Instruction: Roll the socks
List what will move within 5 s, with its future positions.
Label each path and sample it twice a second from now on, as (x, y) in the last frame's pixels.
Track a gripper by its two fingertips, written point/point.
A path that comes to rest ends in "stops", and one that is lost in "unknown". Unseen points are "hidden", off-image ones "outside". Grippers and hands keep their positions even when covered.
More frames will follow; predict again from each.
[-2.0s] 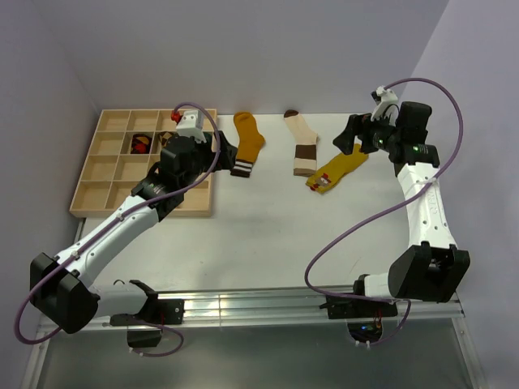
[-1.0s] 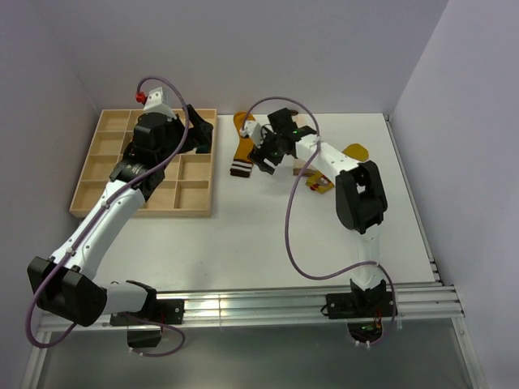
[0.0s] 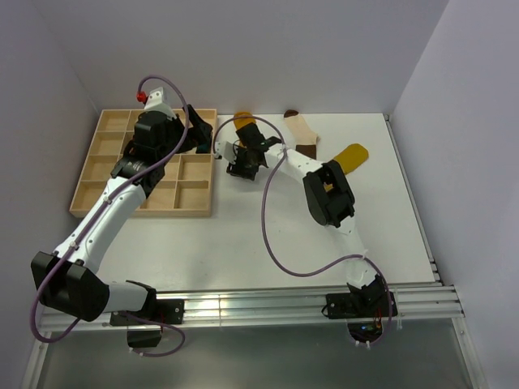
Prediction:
mustard sock with striped cuff: (247, 143) (247, 147) (246, 151) (255, 181) (264, 196) (264, 193) (263, 193) (262, 189) (261, 188) (262, 189) (267, 200)
robot's left gripper: (185, 135)/(210, 127) (188, 135)/(213, 128) (189, 139)/(214, 131) (205, 167)/(226, 165) (235, 203)/(251, 209) (248, 214)/(264, 221) (251, 212)/(269, 218) (252, 216)/(264, 220) (248, 212)/(261, 215) (260, 211)/(260, 211) (262, 218)/(262, 218)
robot's right gripper: (243, 178)/(245, 164) (240, 177)/(241, 168) (245, 185)/(245, 183) (269, 227)/(269, 225) (272, 223)/(273, 222) (274, 219)/(275, 218) (268, 221)/(270, 220) (266, 214)/(267, 213) (266, 216)/(267, 215) (263, 216)/(269, 211) (298, 194)/(306, 188)

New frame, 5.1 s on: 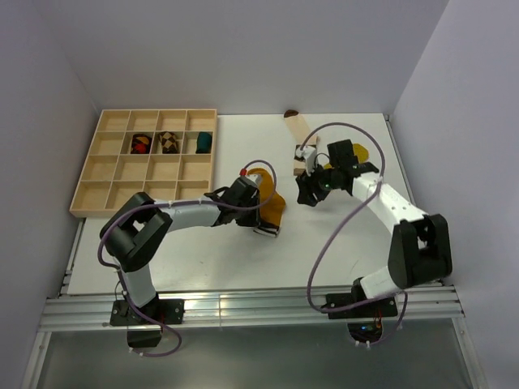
mustard sock with striped cuff: (268, 203) (265, 213) (266, 215) (267, 215) (270, 218) (272, 219) (271, 218) (270, 216) (271, 216) (276, 219) (278, 219)
robot's left gripper: (261, 225)/(261, 225) (258, 238)/(258, 238) (260, 239)/(260, 239) (260, 240)/(260, 240) (252, 233)/(261, 229) (258, 221)/(270, 223) (270, 229)/(282, 240) (274, 233)/(285, 246) (281, 238)/(281, 238) stops
robot's right gripper: (298, 201)/(305, 192) (278, 239)/(280, 223) (266, 254)/(264, 239) (268, 245)/(268, 243) (276, 227)/(276, 226) (280, 235)/(280, 235) (283, 233)/(283, 233) (285, 232)/(285, 231) (285, 232)/(287, 230) (295, 194)/(301, 189) (304, 208)/(309, 197)

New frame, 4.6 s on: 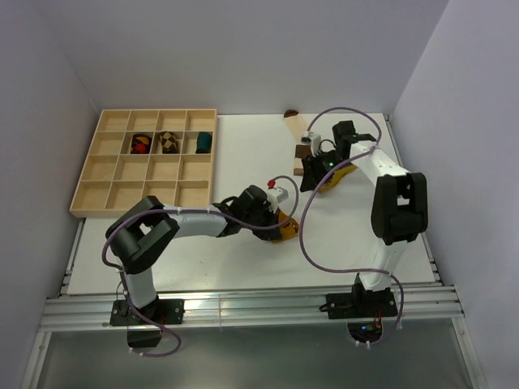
robot's left gripper: (280, 238)/(280, 238) (278, 235)/(278, 235) (275, 225)/(275, 225) (272, 228)/(272, 228) (270, 232)/(270, 232) (269, 240)/(269, 240) (264, 239)/(270, 238) (252, 218)/(261, 216) (243, 211)/(253, 210) (272, 230)/(283, 239) (279, 229)/(288, 240)
robot's right gripper: (300, 190)/(307, 185) (301, 213)/(306, 200) (291, 235)/(291, 215) (286, 240)/(281, 220) (281, 241)/(275, 222) (279, 239)/(273, 225) (278, 241)/(276, 236) (284, 254)/(282, 249) (286, 243)/(285, 240) (287, 238)/(287, 236) (289, 239)/(289, 238)

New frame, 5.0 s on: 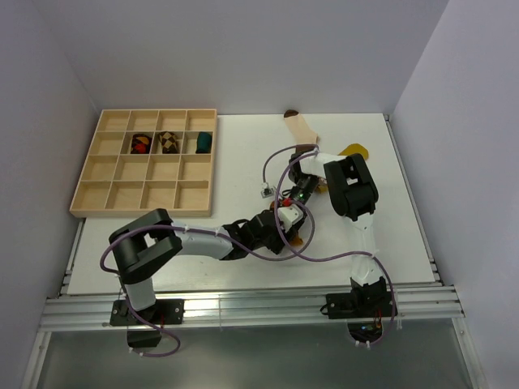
robot's left gripper: (280, 230)/(289, 240) (291, 236)/(291, 236) (289, 234)/(289, 234) (289, 237)/(289, 237) (283, 238)/(283, 238) (283, 237)/(283, 237) (283, 237)/(284, 237) (275, 229)/(279, 227) (270, 212)/(279, 215) (276, 228)/(286, 240) (280, 222)/(289, 233)
robot's right gripper: (289, 239)/(289, 238) (294, 239)/(296, 235) (296, 206)/(301, 200) (309, 214)/(314, 201) (299, 248)/(298, 227) (292, 250)/(290, 229) (290, 243)/(289, 236) (291, 236)/(291, 231) (291, 234)/(291, 231) (292, 237)/(292, 235) (292, 237)/(292, 235)

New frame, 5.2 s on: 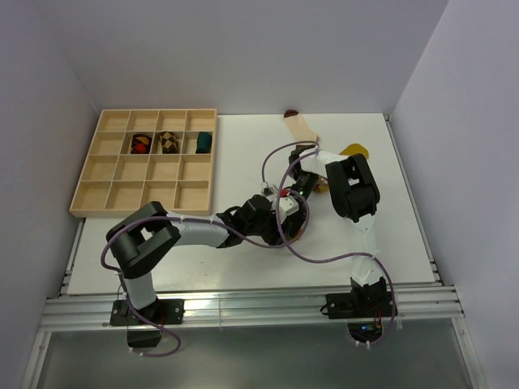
mustard sock with striped cuff: (288, 228) (287, 229) (285, 230) (284, 232) (281, 233) (280, 232) (280, 233) (282, 233) (287, 235) (291, 237) (294, 239)
robot's left gripper: (282, 229)/(289, 239) (286, 232)/(288, 234) (283, 234)/(284, 234) (282, 234)/(284, 234) (278, 236)/(280, 235) (277, 238)/(278, 238) (270, 234)/(277, 231) (245, 219)/(254, 216) (253, 223)/(267, 228) (273, 234)/(287, 248) (282, 238)/(291, 256)
robot's right gripper: (292, 237)/(292, 235) (292, 238)/(293, 234) (309, 214)/(313, 205) (300, 239)/(302, 219) (292, 246)/(290, 225) (284, 244)/(282, 229) (283, 239)/(281, 232) (288, 240)/(287, 234) (291, 238)/(290, 234) (294, 242)/(293, 238) (295, 243)/(294, 240)

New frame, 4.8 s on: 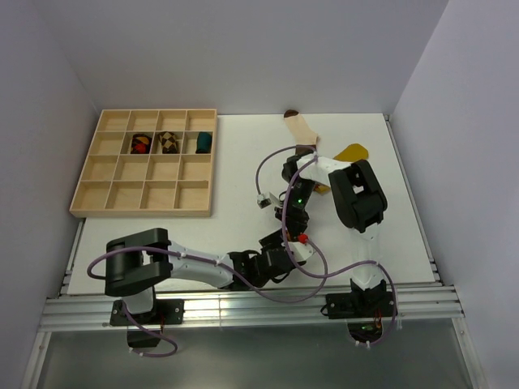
mustard sock with striped cuff: (293, 238) (294, 240) (294, 240) (295, 239) (299, 238) (302, 239) (285, 213) hidden (109, 146) (116, 150) (122, 153)
robot's left gripper: (280, 235)/(291, 252) (284, 238)/(291, 256) (289, 236)/(294, 252) (290, 239)/(294, 253) (293, 242)/(296, 251) (298, 243)/(301, 251) (284, 223)/(288, 228) (202, 144)/(210, 145) (108, 147)/(115, 144) (117, 161)/(124, 159) (127, 172)/(134, 171)
robot's right gripper: (295, 243)/(294, 239) (295, 244)/(295, 241) (296, 244)/(295, 241) (297, 245)/(297, 243) (301, 244)/(300, 242) (303, 219)/(305, 212) (322, 192)/(328, 186) (331, 187)/(339, 180) (330, 187)/(338, 180) (329, 189)/(337, 182) (329, 191)/(336, 185)

